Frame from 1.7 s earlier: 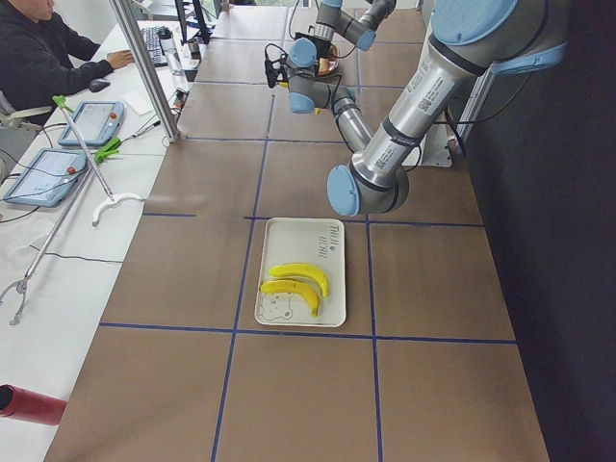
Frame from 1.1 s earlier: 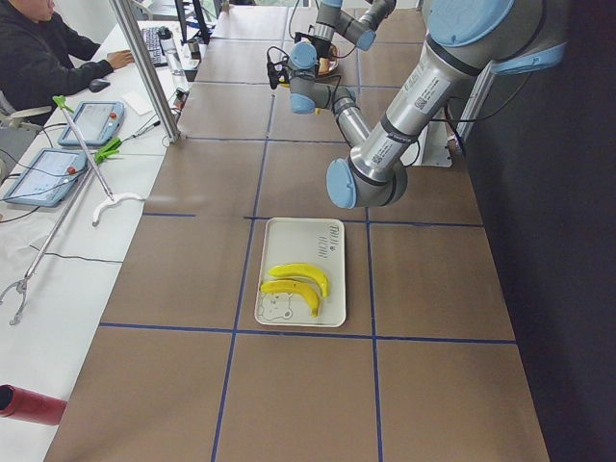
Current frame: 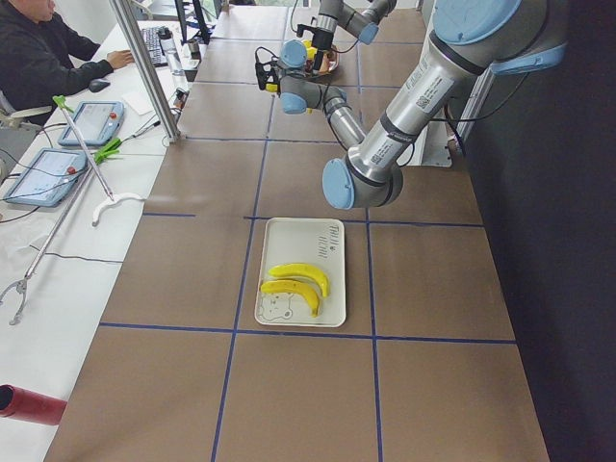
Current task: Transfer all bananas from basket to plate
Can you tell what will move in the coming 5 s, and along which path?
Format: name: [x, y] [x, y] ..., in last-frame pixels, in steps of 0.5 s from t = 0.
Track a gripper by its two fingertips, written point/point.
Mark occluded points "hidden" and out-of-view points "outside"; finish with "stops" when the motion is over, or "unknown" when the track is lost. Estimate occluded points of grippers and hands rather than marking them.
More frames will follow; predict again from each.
yellow banana: [291, 94] [281, 146] [281, 185] [289, 217] [296, 248] stops
robot's left gripper: [279, 94]/[277, 86] [263, 136]/[261, 129] [273, 208]/[272, 200] [282, 242]/[282, 234] [282, 247]/[281, 226] [275, 209]/[274, 187] [277, 185]/[276, 164] [282, 180]/[281, 159] stops
robot's right gripper: [314, 81]/[312, 81] [312, 62]/[312, 62] [305, 55]/[306, 54] [301, 57]/[304, 56] [300, 55]/[302, 53] [308, 45]/[307, 39] [313, 43]/[311, 35] [314, 54]/[312, 44] [316, 58]/[313, 48] [314, 56]/[313, 49] [313, 51]/[312, 47]

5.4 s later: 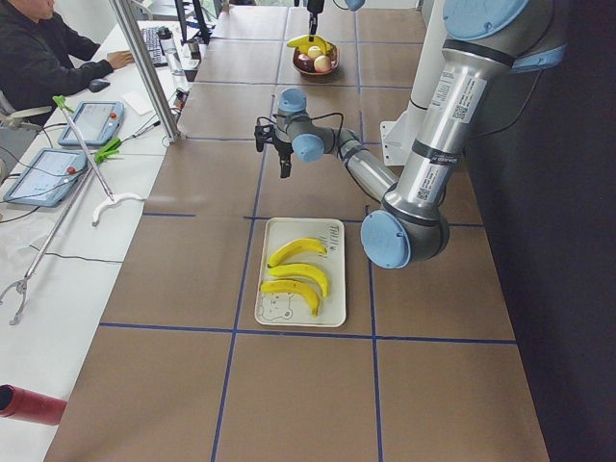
yellow banana: [308, 42] [304, 50] [299, 57] [297, 65] [306, 76] [312, 83] [311, 83] [311, 83] [309, 104] [306, 143] [303, 181]
robot's left gripper: [284, 177]/[282, 157] [284, 173]/[282, 153] [286, 154]/[282, 132] [288, 127]/[280, 104] [288, 108]/[279, 85] [291, 98]/[282, 75] [301, 95]/[294, 75] [299, 89]/[296, 80] [293, 90]/[290, 81] [278, 126]/[275, 118] [285, 184]/[283, 176]
robot's right gripper: [311, 41]/[311, 38] [306, 28]/[305, 27] [296, 40]/[296, 40] [303, 64]/[304, 65] [313, 78]/[313, 80] [317, 82]/[317, 84] [317, 82]/[317, 84] [317, 81]/[316, 83] [318, 73]/[317, 78] [312, 61]/[312, 66] [299, 52]/[300, 51]

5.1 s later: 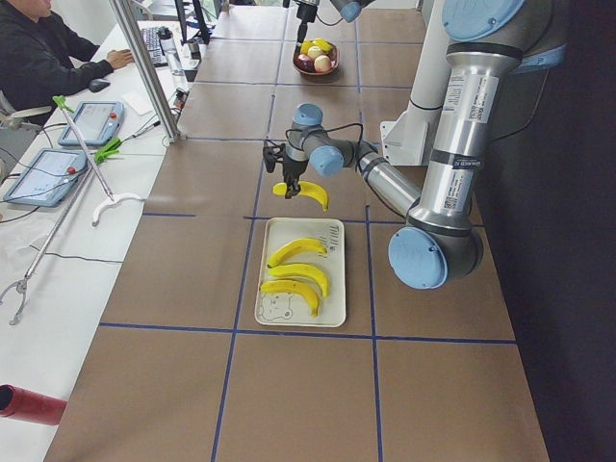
yellow banana: [302, 192] [300, 209] [298, 226] [297, 231] stops
robot's left gripper: [288, 199]/[286, 191] [288, 223]/[286, 216] [281, 233]/[277, 217] [282, 222]/[278, 203] [269, 223]/[272, 203] [250, 256]/[260, 231] [249, 315]/[260, 283] [264, 337]/[272, 302] [265, 342]/[271, 306] stops
robot's right gripper: [298, 52]/[298, 50] [296, 51]/[295, 46] [295, 51]/[295, 46] [293, 44]/[292, 38] [290, 28]/[288, 20] [295, 10]/[291, 2] outside outside [307, 4]/outside [307, 3]/outside outside

